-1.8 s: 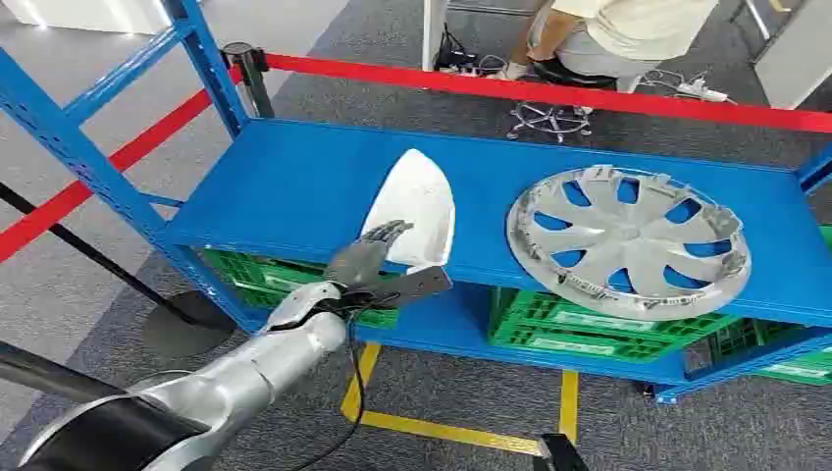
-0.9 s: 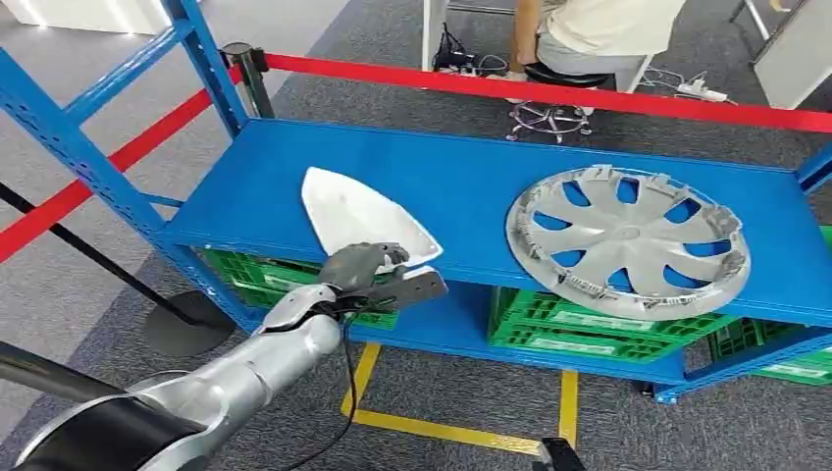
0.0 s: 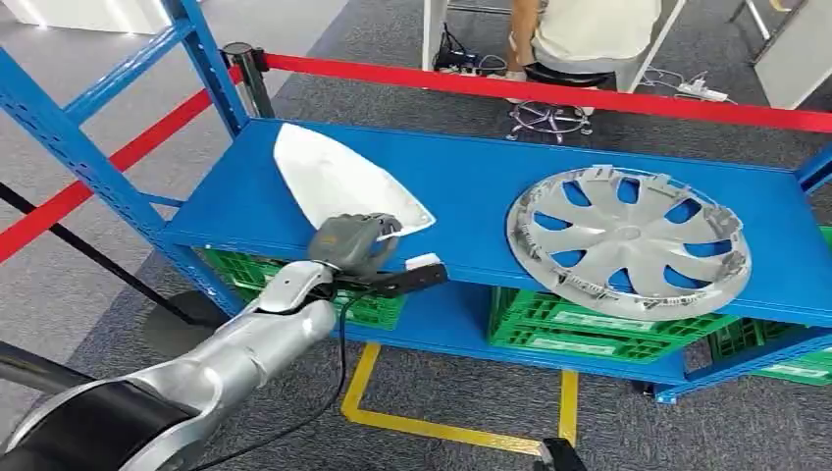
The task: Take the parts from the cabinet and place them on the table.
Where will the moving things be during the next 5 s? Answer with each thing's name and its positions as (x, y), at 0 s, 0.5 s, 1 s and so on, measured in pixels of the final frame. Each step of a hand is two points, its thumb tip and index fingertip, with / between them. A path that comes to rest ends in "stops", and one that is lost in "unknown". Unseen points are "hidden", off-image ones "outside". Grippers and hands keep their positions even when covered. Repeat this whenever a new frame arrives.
white plastic mirror cover: (346, 183) (359, 168) (367, 156) (374, 150) (371, 160) (360, 166) (350, 167) (335, 167) (296, 165) (257, 162) (253, 161)
left robot hand: (395, 237)/(399, 226) (401, 224)/(406, 212) (405, 214)/(411, 202) (411, 213)/(417, 202) (407, 223)/(413, 211) (396, 226)/(400, 215) (388, 227)/(391, 217) (375, 227)/(378, 216) (339, 222)/(342, 211) (304, 217)/(306, 205) (295, 212)/(299, 202)
right robot hand: (536, 468)/(542, 448) (536, 467)/(543, 445) (537, 466)/(543, 444) (537, 465)/(543, 442) (538, 460)/(544, 438) (551, 455)/(555, 433) (554, 452)/(559, 429) (554, 450)/(560, 426) (551, 451)/(556, 429) (548, 453)/(553, 431) (543, 457)/(548, 436)

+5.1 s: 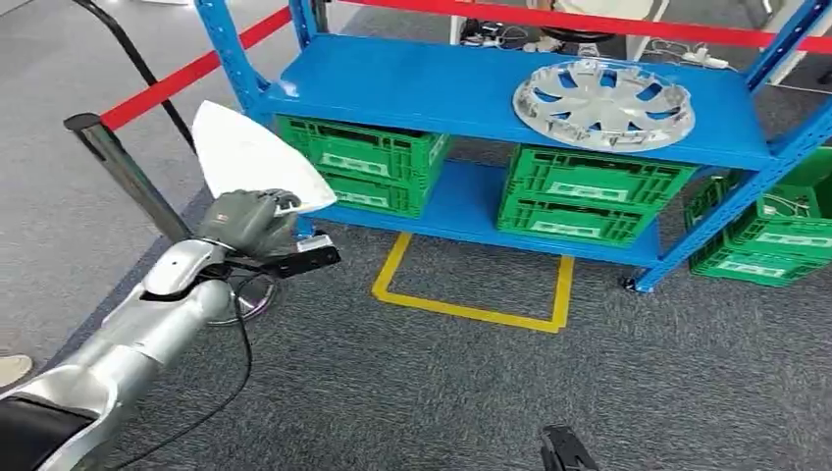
white plastic mirror cover: (255, 163) (247, 150) (249, 147) (250, 146) (251, 139) (247, 135) (243, 132) (228, 130) (211, 130) (211, 137) (211, 141)
left robot hand: (295, 212)/(299, 202) (290, 200)/(293, 189) (291, 199)/(294, 187) (291, 195)/(294, 183) (294, 188)/(296, 175) (290, 182)/(292, 170) (284, 180)/(287, 167) (270, 175)/(272, 163) (253, 171)/(256, 160) (249, 176)/(253, 164) (248, 178)/(252, 166)
right robot hand: (542, 458)/(546, 437) (542, 453)/(546, 432) (542, 455)/(545, 434) (539, 453)/(542, 432) (538, 453)/(541, 431) (538, 454)/(540, 431) (538, 453)/(540, 430) (535, 455)/(535, 431) stops

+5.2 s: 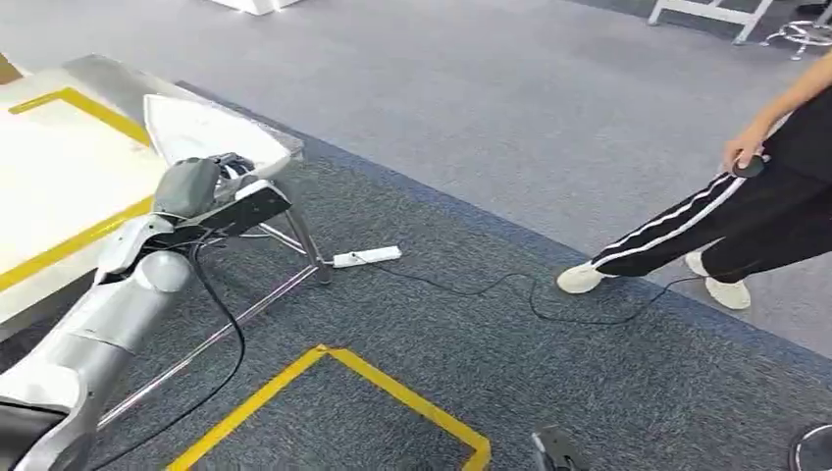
white plastic mirror cover: (211, 139) (208, 138) (207, 137) (204, 144) (203, 146) (203, 146) (226, 136) (255, 136) (288, 143) (321, 144) (340, 147)
left robot hand: (250, 177)/(252, 165) (244, 177)/(247, 165) (247, 177)/(250, 165) (241, 181)/(244, 169) (242, 183)/(245, 171) (240, 184)/(243, 172) (254, 187)/(257, 174) (272, 196)/(276, 183) (298, 202)/(302, 191) (326, 203)/(330, 191) (343, 206)/(347, 194)
right robot hand: (537, 461)/(536, 436) (533, 459)/(532, 433) (536, 461)/(534, 436) (535, 461)/(532, 435) (534, 462)/(532, 437) (537, 460)/(535, 436) (533, 458)/(530, 433) (532, 455)/(529, 429) (530, 453)/(526, 427) stops

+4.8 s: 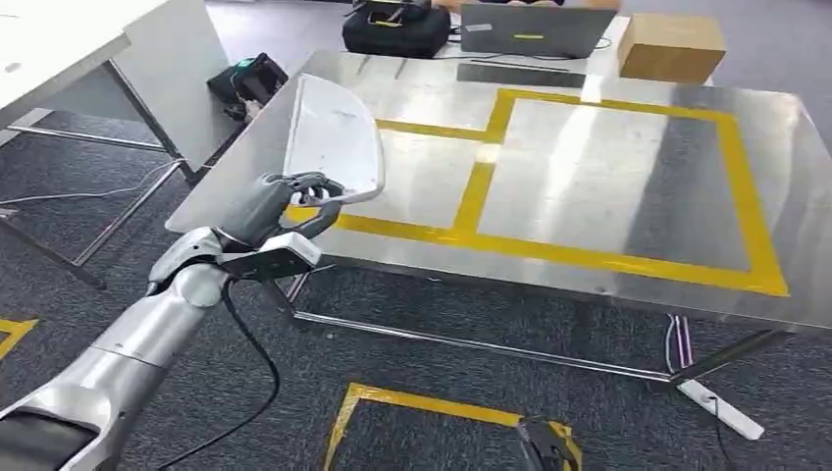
white plastic mirror cover: (334, 143) (348, 154) (331, 152) (397, 212) (439, 251) (464, 277) (483, 257) (472, 232) (467, 209) (445, 183) (429, 156)
left robot hand: (338, 202)/(342, 190) (351, 212)/(355, 200) (341, 215)/(345, 203) (350, 244)/(347, 187) (343, 258)/(346, 182) (325, 260)/(343, 183) (318, 258)/(337, 184) (313, 258)/(332, 186) (311, 257)/(328, 187) (285, 256)/(290, 191) (244, 280)/(239, 221)

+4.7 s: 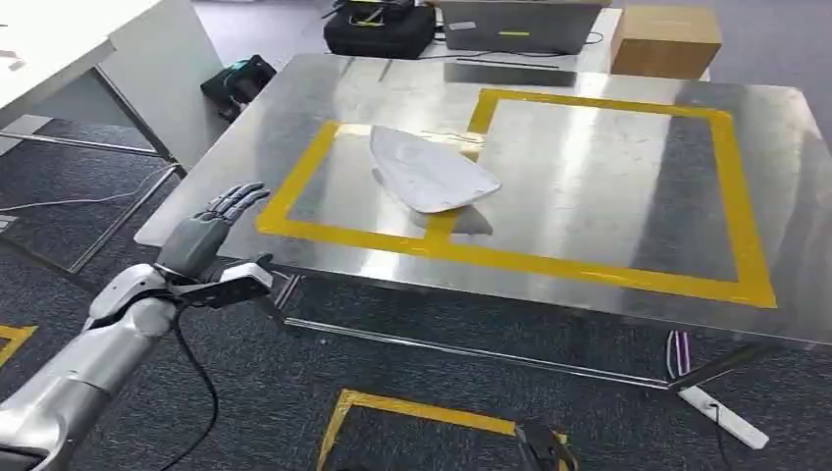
white plastic mirror cover: (430, 172) (428, 145) (427, 119) (458, 113) (480, 108) (534, 109) (640, 125) (738, 143) (824, 178) hidden hidden
left robot hand: (270, 256)/(269, 193) (226, 296)/(219, 240) (182, 336)/(168, 287) (169, 416)/(147, 394) outside outside outside outside outside outside outside
right robot hand: (523, 453)/(519, 428) (528, 458)/(526, 434) (534, 464)/(533, 441) (543, 469)/(542, 452) outside outside outside outside outside outside outside

